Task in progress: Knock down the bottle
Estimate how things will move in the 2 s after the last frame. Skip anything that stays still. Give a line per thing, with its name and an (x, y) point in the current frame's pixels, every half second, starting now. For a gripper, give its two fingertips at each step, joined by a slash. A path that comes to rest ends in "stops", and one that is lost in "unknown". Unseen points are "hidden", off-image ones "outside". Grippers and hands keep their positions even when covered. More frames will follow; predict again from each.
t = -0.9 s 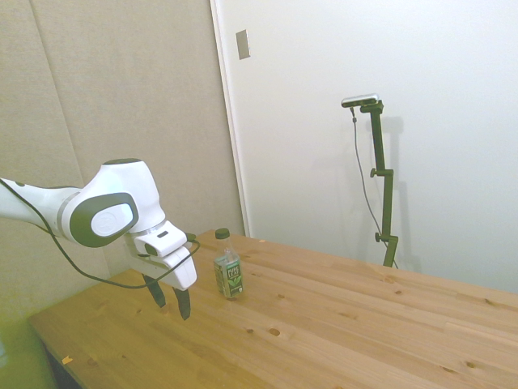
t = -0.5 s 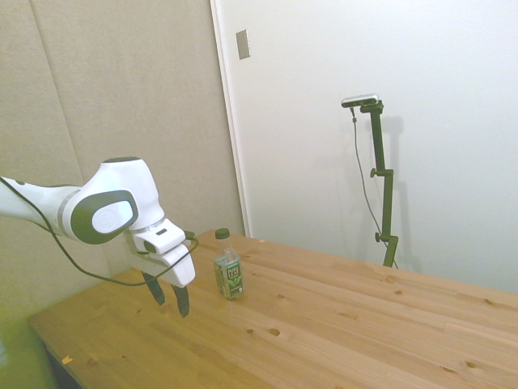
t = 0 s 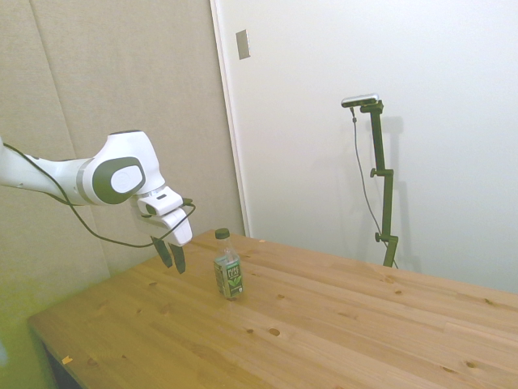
clear bottle with green label: (228, 268) (228, 268) (228, 268) (230, 267) (242, 261)
gripper: (181, 269)/(169, 263) (197, 257)/(192, 255) (208, 250)/(208, 250) (216, 244)/(216, 244) (240, 234)/(240, 234)

